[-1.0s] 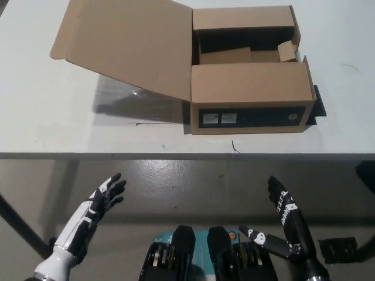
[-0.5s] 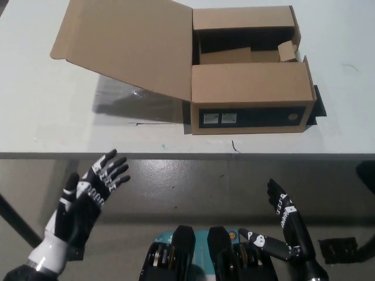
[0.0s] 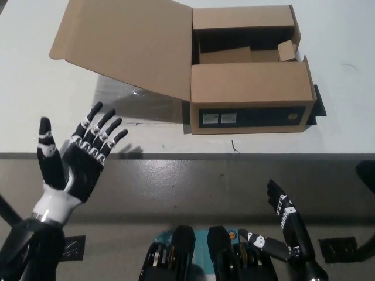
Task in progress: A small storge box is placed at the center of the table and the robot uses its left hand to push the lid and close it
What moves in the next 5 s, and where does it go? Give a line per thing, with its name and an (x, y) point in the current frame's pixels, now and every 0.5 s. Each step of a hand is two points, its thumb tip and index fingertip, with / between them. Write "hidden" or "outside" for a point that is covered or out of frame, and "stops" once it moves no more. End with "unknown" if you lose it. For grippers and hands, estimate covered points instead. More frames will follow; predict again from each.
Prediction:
brown cardboard box lid: (129, 42) (129, 42) (129, 42) (129, 37) (192, 36) (254, 49) (257, 51) stops
left robot hand: (45, 119)/(100, 104) (36, 104)/(97, 90) (51, 83)/(108, 77) (73, 52)/(117, 61) (113, 9)/(165, 10) (198, 42)/(231, 54) (194, 90)/(226, 105) (170, 128)/(210, 122) (135, 192)/(174, 171) (118, 202)/(139, 189) (112, 198)/(132, 186)
right robot hand: (240, 231)/(271, 181) (239, 232)/(270, 180) (239, 231)/(270, 179) (239, 231)/(270, 179) (239, 228)/(270, 176) (240, 227)/(271, 174) (240, 227)/(270, 173) (238, 230)/(268, 176) (237, 232)/(267, 178) (235, 233)/(265, 179) (234, 234)/(264, 180)

